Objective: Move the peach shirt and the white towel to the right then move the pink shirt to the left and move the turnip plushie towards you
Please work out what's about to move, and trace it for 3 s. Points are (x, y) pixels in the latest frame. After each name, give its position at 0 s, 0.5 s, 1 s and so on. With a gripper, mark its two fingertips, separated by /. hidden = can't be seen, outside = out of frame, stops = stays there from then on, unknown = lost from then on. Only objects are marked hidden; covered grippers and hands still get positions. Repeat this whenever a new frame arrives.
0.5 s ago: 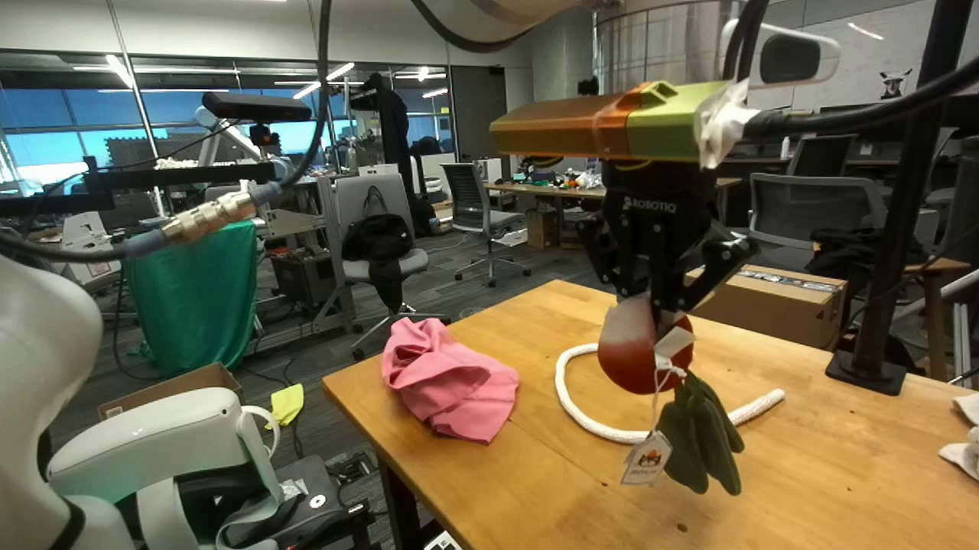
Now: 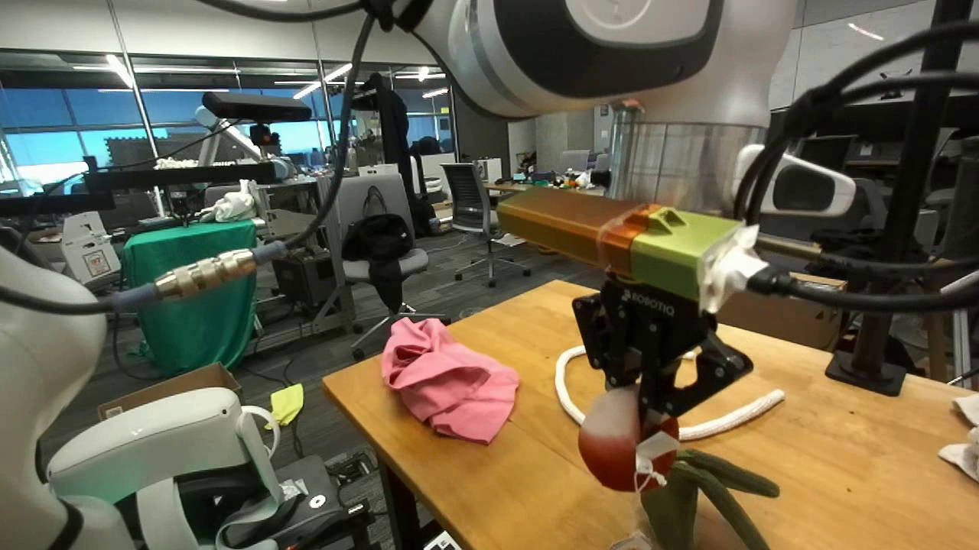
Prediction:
turnip plushie: (662, 471) (669, 504) (674, 528) (675, 536) stops
gripper: (642, 440)/(625, 429) (660, 497)/(643, 483) (668, 511)/(645, 493) (701, 519)/(621, 461) (733, 449)/(621, 398) (726, 374)/(599, 342) (781, 264)/(636, 267)

